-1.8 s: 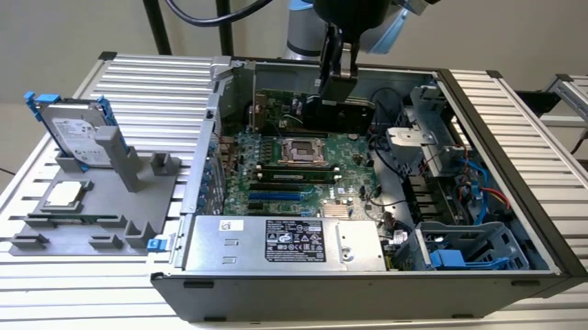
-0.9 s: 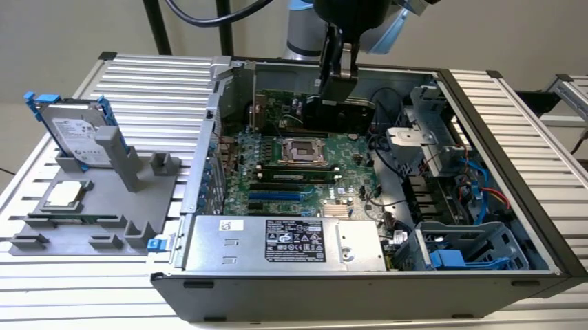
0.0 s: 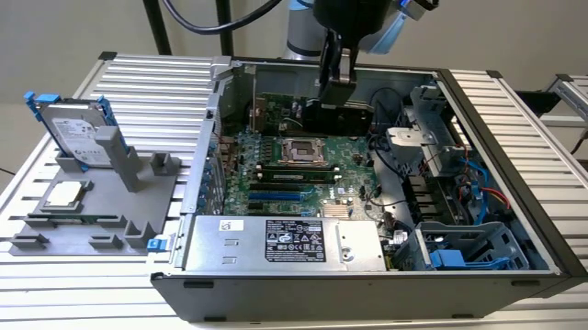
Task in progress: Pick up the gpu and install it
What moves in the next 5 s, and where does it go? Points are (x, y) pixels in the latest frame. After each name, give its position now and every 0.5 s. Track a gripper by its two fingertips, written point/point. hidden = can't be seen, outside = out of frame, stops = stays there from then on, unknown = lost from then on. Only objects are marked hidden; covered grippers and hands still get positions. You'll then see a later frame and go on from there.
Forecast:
green graphics card with black cooler: (313, 115) (312, 119) (311, 123) (310, 125) (309, 128) (309, 130) (308, 133) (307, 134) stops
gripper: (326, 112)/(326, 112) (325, 117)/(325, 117) (323, 121)/(323, 121) (321, 126)/(321, 126) (320, 128)/(320, 128) (320, 128)/(320, 128) (320, 131)/(320, 131) (319, 134)/(319, 134) stops

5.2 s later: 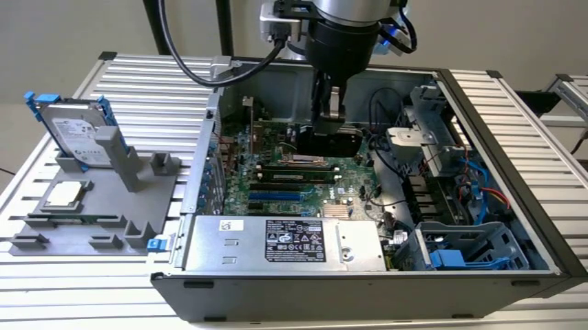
green graphics card with black cooler: (306, 138) (306, 139) (305, 141) (302, 145) (301, 147) (299, 148) (297, 150) (295, 152) (292, 154) (289, 157) (288, 159)
gripper: (319, 137)/(319, 137) (319, 137)/(319, 137) (318, 139)/(318, 139) (315, 143)/(315, 143) (312, 146)/(312, 146) (309, 148)/(309, 148) (309, 148)/(309, 148) (307, 150)/(307, 150) (304, 153)/(304, 153) (301, 155)/(301, 155) (299, 157)/(299, 157)

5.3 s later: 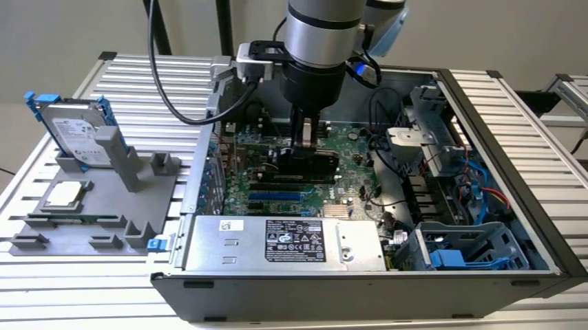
green graphics card with black cooler: (287, 160) (286, 161) (285, 162) (284, 163) (283, 165) (280, 167) (280, 169) (280, 171) (280, 174) stops
gripper: (299, 158)/(299, 158) (298, 158)/(298, 158) (298, 159)/(298, 159) (297, 160)/(297, 160) (295, 162)/(295, 162) (292, 164)/(292, 164) (292, 166)/(292, 166) (292, 169)/(292, 169) (292, 172)/(292, 172) stops

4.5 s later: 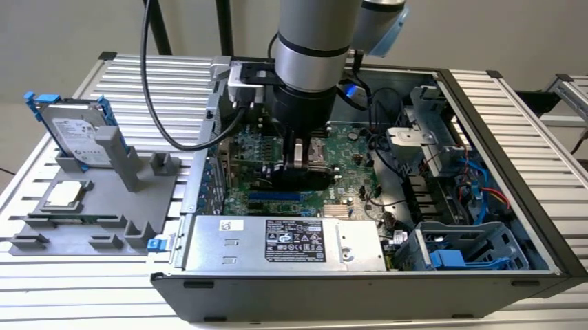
gripper: (292, 174)/(292, 174) (292, 175)/(292, 175) (291, 176)/(291, 176) (288, 177)/(288, 177) (286, 179)/(286, 179) (286, 180)/(286, 180) stops

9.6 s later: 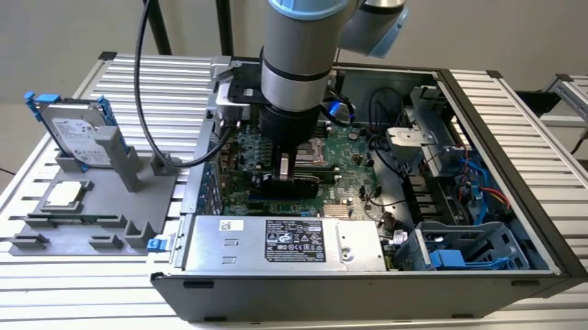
gripper: (280, 183)/(280, 183) (280, 184)/(280, 184) (280, 185)/(280, 185) (280, 184)/(280, 184) (280, 185)/(280, 185) (279, 188)/(279, 188) (279, 188)/(279, 188) (281, 163)/(280, 206) (281, 157)/(280, 200) (282, 148)/(281, 191) (282, 148)/(281, 182)

